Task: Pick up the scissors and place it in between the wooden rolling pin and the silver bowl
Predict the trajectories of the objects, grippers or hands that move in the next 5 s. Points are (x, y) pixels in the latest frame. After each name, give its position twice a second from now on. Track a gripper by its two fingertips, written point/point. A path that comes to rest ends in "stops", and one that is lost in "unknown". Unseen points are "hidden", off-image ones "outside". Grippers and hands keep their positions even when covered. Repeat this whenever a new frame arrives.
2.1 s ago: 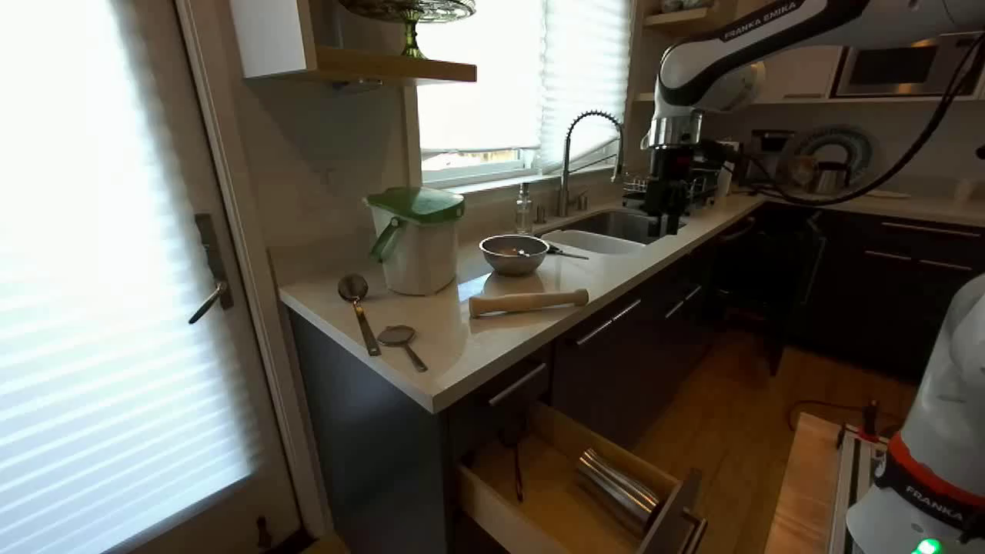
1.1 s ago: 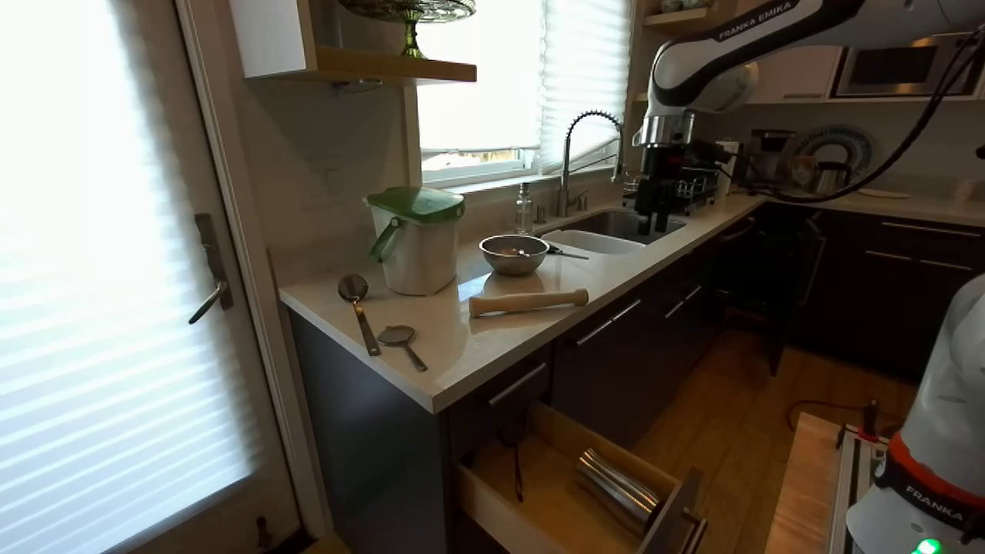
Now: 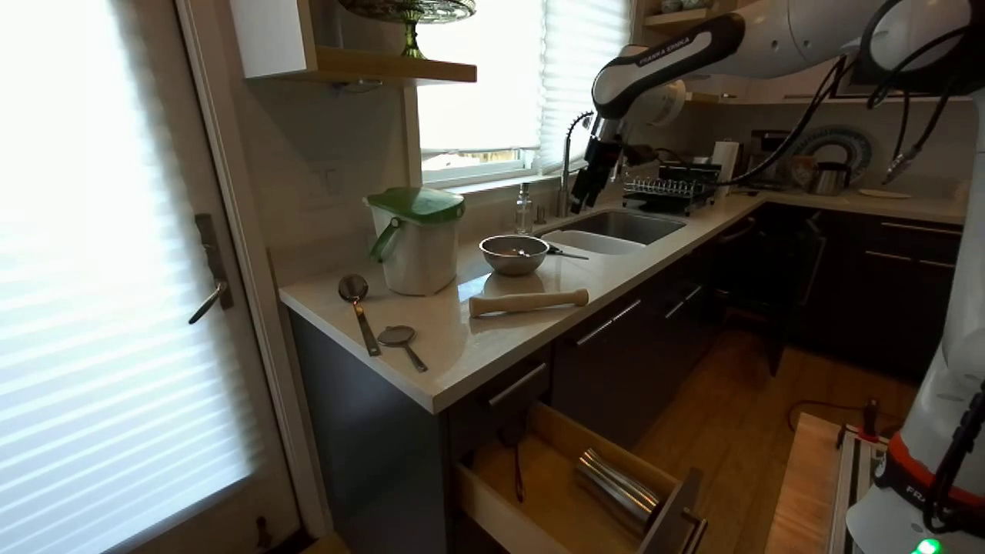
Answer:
gripper: (589, 206)/(576, 213) (583, 197)/(573, 207) (583, 199)/(572, 208) (582, 199)/(572, 208) (582, 202)/(571, 211) (581, 221)/(570, 229) (577, 235)/(565, 243) (574, 236)/(562, 243) (575, 241)/(563, 249) (579, 247)/(566, 255) (580, 253)/(566, 259)

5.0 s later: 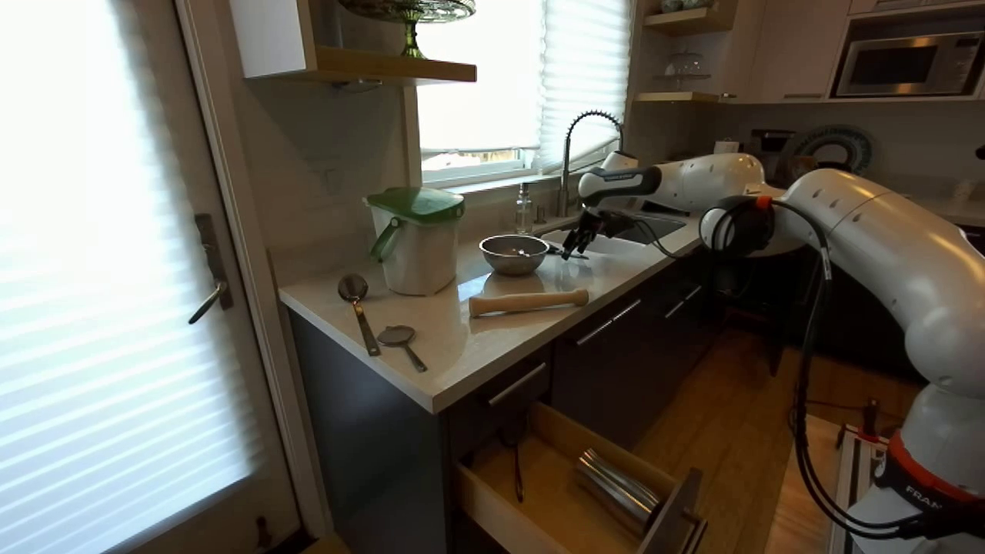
red-handled scissors: (559, 252) (558, 252) (557, 252) (556, 252) (556, 252) (556, 252) (555, 252) (555, 252) (554, 252) (550, 244) (547, 235)
gripper: (580, 253)/(566, 259) (582, 256)/(567, 261) (580, 259)/(564, 262) (575, 255)/(559, 258) (569, 249)/(551, 253) (569, 248)/(552, 252) (563, 251)/(555, 253) (562, 251)/(556, 253) (564, 251)/(555, 254) (562, 252)/(558, 253) (558, 241)/(553, 242)

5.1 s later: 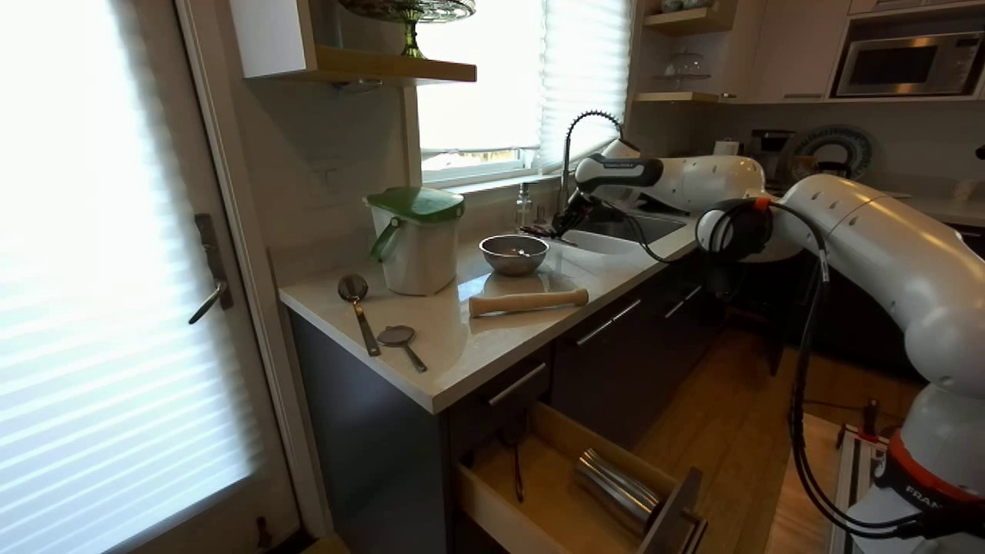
red-handled scissors: (546, 234) (551, 221) (555, 208) (557, 196) (554, 189) (550, 196) (552, 211) (561, 225) (564, 240) (564, 252) (559, 261)
gripper: (558, 238)/(553, 239) (563, 225)/(559, 224) (576, 212)/(573, 210) (575, 199)/(575, 197) (575, 194)/(576, 192) (570, 200)/(571, 198) (573, 215)/(576, 211) (581, 226)/(585, 222) (583, 249)/(588, 246) (585, 255)/(589, 252) (571, 267)/(575, 264)

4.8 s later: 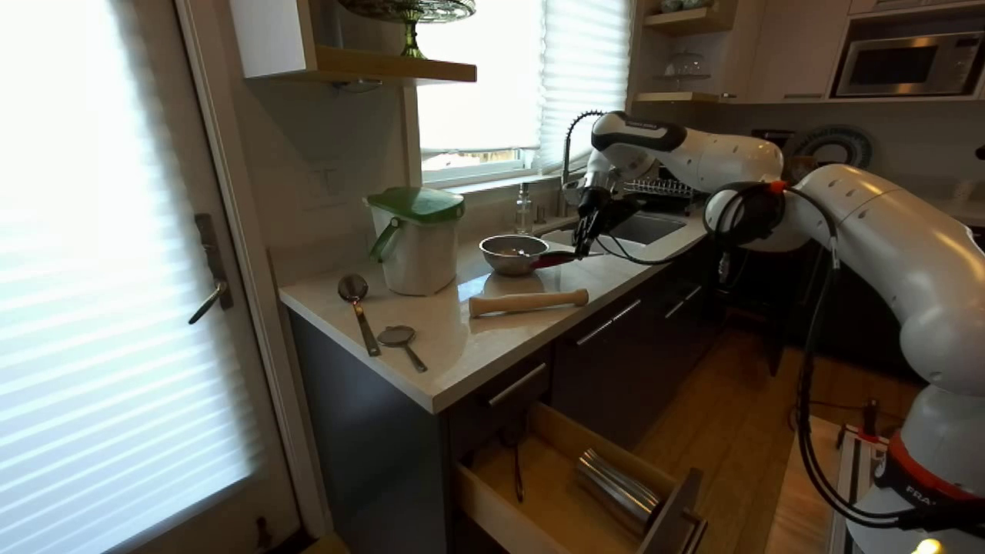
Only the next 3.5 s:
red-handled scissors: (565, 259) (551, 266) (543, 271) (541, 274) (540, 282) stops
gripper: (579, 261)/(584, 257) (560, 271)/(564, 269) (556, 273)/(559, 272) (554, 276)/(557, 275) (552, 277)/(559, 275) (550, 271)/(564, 267) (552, 253)/(568, 249) (556, 237)/(572, 234)

